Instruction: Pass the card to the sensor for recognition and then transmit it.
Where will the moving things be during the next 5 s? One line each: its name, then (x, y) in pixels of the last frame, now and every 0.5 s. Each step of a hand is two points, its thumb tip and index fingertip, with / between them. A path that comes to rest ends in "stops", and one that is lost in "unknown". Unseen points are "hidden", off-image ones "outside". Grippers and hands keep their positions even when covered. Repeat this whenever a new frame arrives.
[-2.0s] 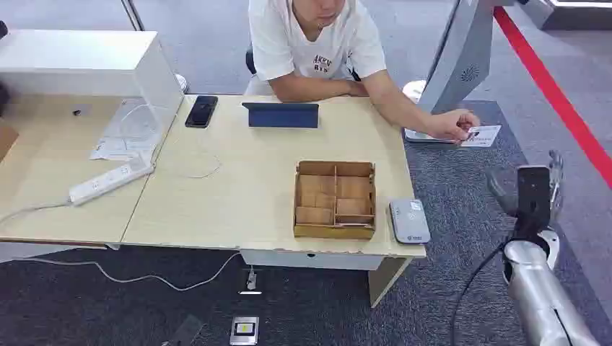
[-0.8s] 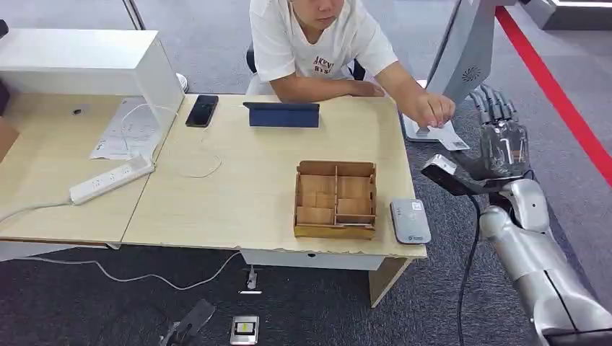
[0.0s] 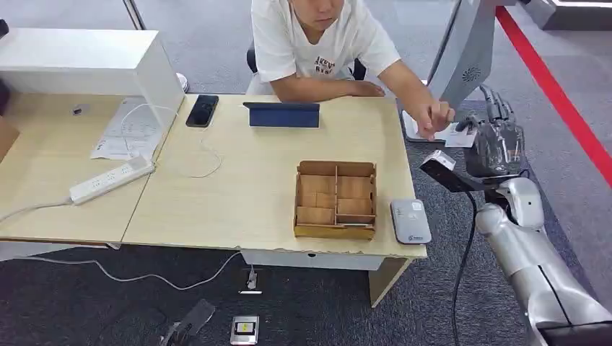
white ID card: (459, 136) (456, 146) (436, 167) (416, 187) (404, 202) (413, 212) (412, 218) (407, 219) (415, 209) (435, 161) (411, 129)
right robot hand: (470, 133)/(457, 129) (464, 140)/(451, 141) (442, 160)/(431, 161) (420, 181)/(410, 180) (405, 195)/(397, 194) (419, 204)/(410, 205) (417, 211)/(408, 213) (413, 213)/(404, 217) (421, 202)/(412, 204) (440, 154)/(430, 156) (416, 122)/(405, 125)
human hand on the right: (429, 134)/(441, 128) (373, 153)/(381, 157) (380, 160)/(391, 163) (388, 168)/(401, 170) (383, 181)/(409, 177) (375, 162)/(401, 174) (375, 162)/(401, 175) (378, 165)/(402, 174) (381, 166)/(403, 174) (402, 145)/(418, 157) (398, 130)/(410, 125)
human hand on the left: (372, 85)/(384, 94) (360, 84)/(369, 93) (360, 84)/(370, 93) (360, 85)/(371, 93) (361, 85)/(371, 94) (356, 84)/(366, 93) (357, 84)/(367, 93) stops

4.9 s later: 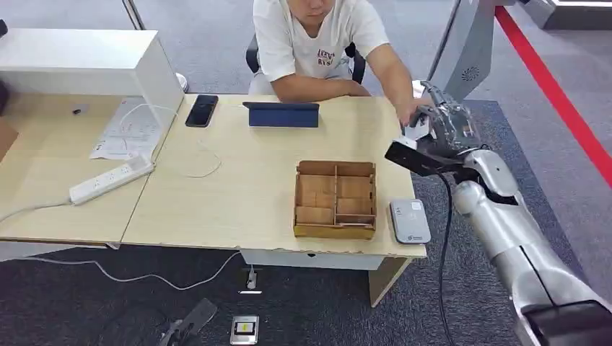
white ID card: (418, 128) (385, 132) (369, 137) (362, 140) stops
right robot hand: (422, 121)/(411, 124) (393, 124)/(382, 126) (390, 140)/(393, 106) (383, 166)/(395, 115) (374, 198)/(391, 142) (365, 222)/(380, 162) (356, 231)/(356, 169) (352, 233)/(344, 172) (354, 230)/(349, 174) (354, 235)/(349, 181) (353, 235)/(349, 182)
human hand on the right: (404, 131)/(417, 124) (376, 128)/(384, 127) (370, 129)/(377, 131) (372, 148)/(380, 152) (380, 179)/(391, 187) (387, 194)/(401, 204) (392, 186)/(411, 197) (397, 173)/(413, 182) (399, 161)/(405, 167) (397, 161)/(402, 168) (396, 161)/(401, 169)
human hand on the left: (360, 86)/(371, 95) (360, 86)/(371, 95) (360, 86)/(371, 95) (359, 86)/(370, 95) (358, 85)/(370, 95) (358, 85)/(369, 95) (358, 86)/(369, 95) (348, 86)/(359, 95) (331, 85)/(341, 95) (326, 85)/(336, 95) (326, 85)/(336, 95)

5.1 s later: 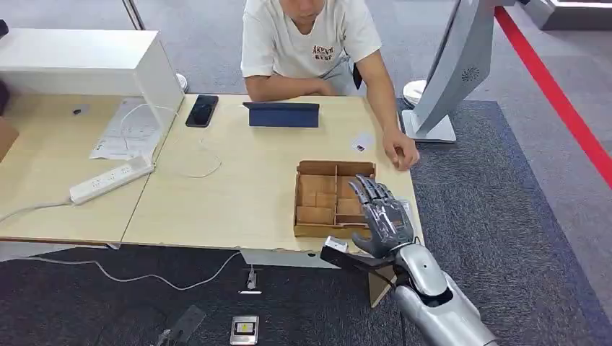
gold and red card: (355, 225) (355, 225) (355, 225) (355, 225) (355, 225) (357, 220) (357, 218) (366, 190) (390, 141) (396, 99) (385, 83)
right robot hand: (353, 235)/(349, 182) (355, 232)/(352, 181) (359, 235)/(358, 184) (360, 236)/(359, 186) (359, 236)/(358, 187) (362, 227)/(359, 202) (363, 221)/(359, 210) (372, 188)/(367, 180) (397, 134)/(388, 129) (404, 89)/(396, 87) (398, 74)/(391, 57)
left robot hand: outside outside outside outside outside outside outside (186, 334)/(167, 326) (188, 330)/(170, 319) (194, 322)/(177, 309) (199, 317)/(184, 302)
human hand on the right: (396, 162)/(401, 169) (396, 162)/(400, 169) (395, 162)/(399, 169) (395, 162)/(399, 169) (395, 162)/(399, 169) (395, 162)/(399, 169) (395, 162)/(399, 169) (395, 161)/(400, 170) (394, 143)/(403, 150) (389, 102)/(400, 103) (379, 91)/(387, 94)

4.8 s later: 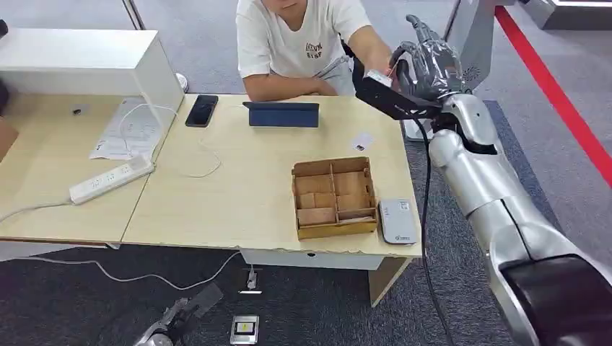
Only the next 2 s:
gold and red card: (391, 73) (377, 98) (356, 93) (330, 68) (310, 48)
right robot hand: (400, 64)/(391, 64) (396, 88)/(390, 46) outside outside outside
left robot hand: (199, 316)/(184, 301) (200, 318)/(185, 303) (196, 323)/(180, 309) (189, 330)/(171, 318) (183, 335)/(164, 325)
human hand on the right: (383, 78)/(396, 78) (371, 109)/(373, 119) (353, 104)/(350, 115) (332, 74)/(329, 83) (315, 51)/(312, 57)
human hand on the left: (326, 85)/(336, 95) (325, 85)/(335, 95) (319, 76)/(326, 85) (308, 60)/(312, 68) (299, 48)/(301, 55)

